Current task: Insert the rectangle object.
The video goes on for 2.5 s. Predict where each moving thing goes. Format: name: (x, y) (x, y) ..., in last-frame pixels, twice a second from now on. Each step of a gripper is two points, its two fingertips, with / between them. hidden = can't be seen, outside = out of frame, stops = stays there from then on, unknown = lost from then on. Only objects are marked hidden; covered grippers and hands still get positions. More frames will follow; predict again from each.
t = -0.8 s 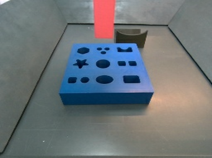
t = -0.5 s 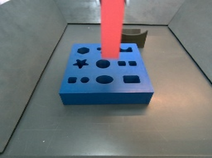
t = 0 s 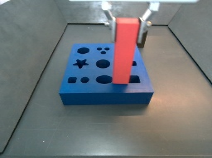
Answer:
red rectangular block: (125, 51) (129, 52) (134, 52) (139, 52) (141, 51) (135, 60)
robot gripper: (114, 42)/(139, 42) (119, 42)/(144, 43) (124, 43)/(150, 43) (129, 43)/(155, 43) (131, 42)/(157, 42) (126, 52)/(149, 52)

